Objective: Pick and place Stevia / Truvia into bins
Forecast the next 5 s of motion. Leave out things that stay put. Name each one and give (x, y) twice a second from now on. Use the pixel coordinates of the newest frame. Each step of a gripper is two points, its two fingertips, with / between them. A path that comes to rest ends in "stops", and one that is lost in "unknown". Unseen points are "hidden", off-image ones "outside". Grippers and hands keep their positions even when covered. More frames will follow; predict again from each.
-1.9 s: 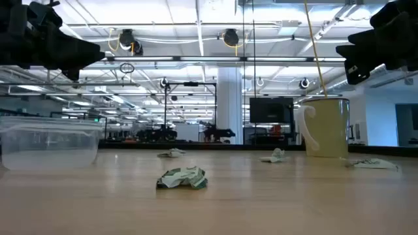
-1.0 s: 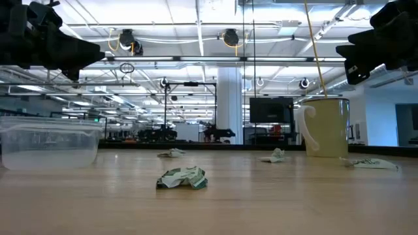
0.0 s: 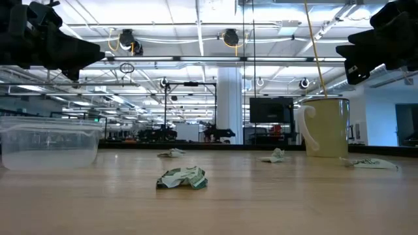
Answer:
crumpled green-white sweetener packet: (370, 163) (370, 163) (370, 163) (370, 163) (370, 163) (361, 158) (338, 144) (250, 102) (117, 73) (79, 116) (67, 141)
robot's left gripper: (105, 55)/(100, 49) (105, 42)/(100, 35) (104, 36)/(100, 29) (108, 56)/(105, 48) (116, 70)/(117, 63) (120, 78)/(121, 71) (120, 75)/(121, 69) (121, 74)/(122, 67) (124, 56)/(125, 49) (123, 63)/(124, 56) (124, 81)/(127, 75)
robot's right gripper: (350, 48)/(340, 56) (351, 50)/(340, 56) (350, 46)/(339, 52) (343, 24)/(333, 31) (325, 68)/(315, 73) (360, 145)/(348, 143) (350, 156)/(346, 155) (240, 57)/(240, 57) (103, 82)/(103, 82) (95, 109)/(99, 107) (189, 46)/(189, 51)

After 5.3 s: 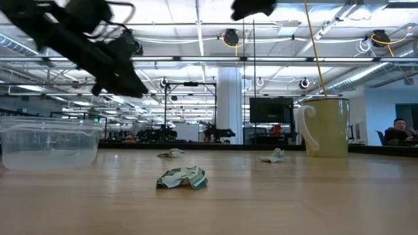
crumpled green-white sweetener packet: (176, 151) (171, 139) (165, 127) (152, 120) (110, 135) (68, 151) (51, 157) stops
crumpled green-white sweetener packet: (274, 156) (274, 156) (274, 156) (274, 156) (274, 156) (274, 156) (274, 156) (276, 157) (270, 141) (257, 114) (244, 87)
robot's left gripper: (145, 98)/(150, 95) (166, 142)/(173, 141) (174, 156)/(176, 156) (145, 106)/(145, 106) (68, 108)/(68, 107) (87, 114)/(83, 110) (144, 71)/(146, 67) (144, 73)/(147, 69) (145, 73)/(147, 68) (160, 70)/(163, 63) (217, 71)/(222, 56)
robot's right gripper: (238, 9)/(238, 17) (285, 36)/(282, 45) (289, 38)/(286, 46) (290, 38)/(286, 46) (291, 37)/(287, 46) (287, 53)/(283, 59) (264, 133)/(264, 132) (282, 145)/(282, 144) (285, 146)/(285, 146) (253, 108)/(253, 108) (238, 68)/(238, 68)

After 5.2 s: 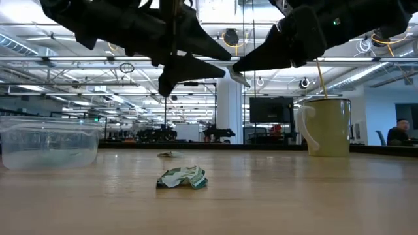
crumpled green-white sweetener packet: (238, 76) (237, 75) (230, 80) (152, 79) (82, 128) (75, 141) stops
crumpled green-white sweetener packet: (170, 155) (170, 155) (170, 155) (170, 155) (170, 155) (170, 155) (170, 155) (154, 151) (134, 146) (123, 156) (117, 161)
robot's left gripper: (227, 73)/(233, 57) (235, 80)/(241, 64) (238, 74)/(238, 73) (176, 77)/(176, 77) (59, 119)/(59, 118) (127, 90)/(130, 86) (167, 141)/(169, 143) (171, 152)/(172, 152) (125, 87)/(125, 87) (76, 71)/(75, 68) outside
robot's right gripper: (237, 68)/(237, 68) (235, 66)/(235, 66) (233, 61)/(233, 61) (237, 63)/(236, 64) (239, 66)/(237, 67) (235, 67)/(235, 68) (235, 69)/(235, 70) (238, 74)/(237, 74) (241, 80)/(240, 80) stops

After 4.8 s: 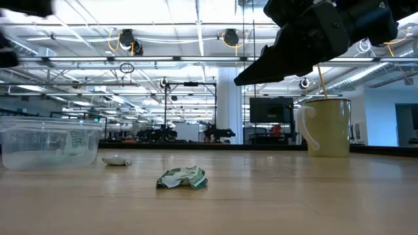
crumpled green-white sweetener packet: hidden hidden hidden (57, 82) (56, 151) stops
robot's left gripper: outside outside outside (58, 99)/(58, 99) (72, 108)/(64, 106) (132, 42)/(126, 36) (134, 40)/(128, 34) (139, 44)/(134, 39) (170, 44)/(169, 35) (214, 48)/(215, 39) (231, 72)/(234, 65)
robot's right gripper: (244, 78)/(240, 82) (240, 80)/(237, 82) (238, 82)/(235, 83) (239, 83)/(236, 84) (270, 72)/(259, 76) outside outside outside (253, 61)/(253, 61) (237, 66)/(237, 66) (235, 66)/(235, 66)

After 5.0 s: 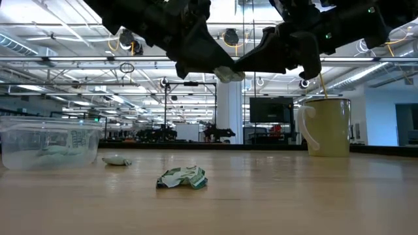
crumpled green-white sweetener packet: (117, 161) (117, 161) (117, 161) (117, 161) (117, 161) (117, 161) (117, 161) (119, 159) (117, 119) (67, 104) (32, 132)
crumpled green-white sweetener packet: (229, 74) (227, 75) (125, 80) (79, 130) (61, 149) (61, 149) (61, 149) (58, 149) stops
robot's left gripper: (231, 72)/(234, 65) (231, 72)/(231, 72) (130, 80)/(130, 80) (64, 112)/(63, 111) (121, 76)/(118, 67) (132, 127)/(126, 125) (129, 151)/(121, 153) (120, 157)/(113, 160) (122, 138)/(121, 138) (54, 76)/(54, 76) (49, 117)/(43, 117)
robot's right gripper: (235, 66)/(235, 66) (235, 65)/(234, 63) (251, 60)/(245, 60) (252, 59)/(246, 59) (257, 53)/(247, 59) (251, 59)/(244, 64) (252, 63)/(244, 67) (256, 72)/(248, 74) (256, 72)/(248, 75) (258, 74)/(249, 77) (261, 56)/(249, 64)

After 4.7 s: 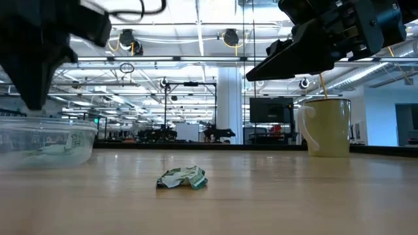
crumpled green-white sweetener packet: (36, 112) (30, 145) (30, 145) (30, 145) (30, 145) (30, 145) (28, 147) (26, 149) stops
crumpled green-white sweetener packet: (182, 178) (182, 178) (182, 178) (183, 178) (183, 175) (128, 117) (67, 109) (44, 137) (38, 146) stops
robot's left gripper: (34, 109)/(33, 109) (76, 111)/(64, 108) (153, 98)/(143, 92) (198, 106)/(194, 99) (187, 181)/(179, 182) (143, 106)/(142, 106) (53, 106)/(51, 106) (67, 116)/(56, 114) (114, 89)/(104, 83) (121, 91)/(113, 86) (120, 92)/(112, 87)
robot's right gripper: (261, 75)/(251, 78) (257, 55)/(242, 64) (339, 78)/(308, 90) outside outside (376, 88)/(345, 94) (340, 97)/(318, 100) outside/(368, 99) outside outside outside

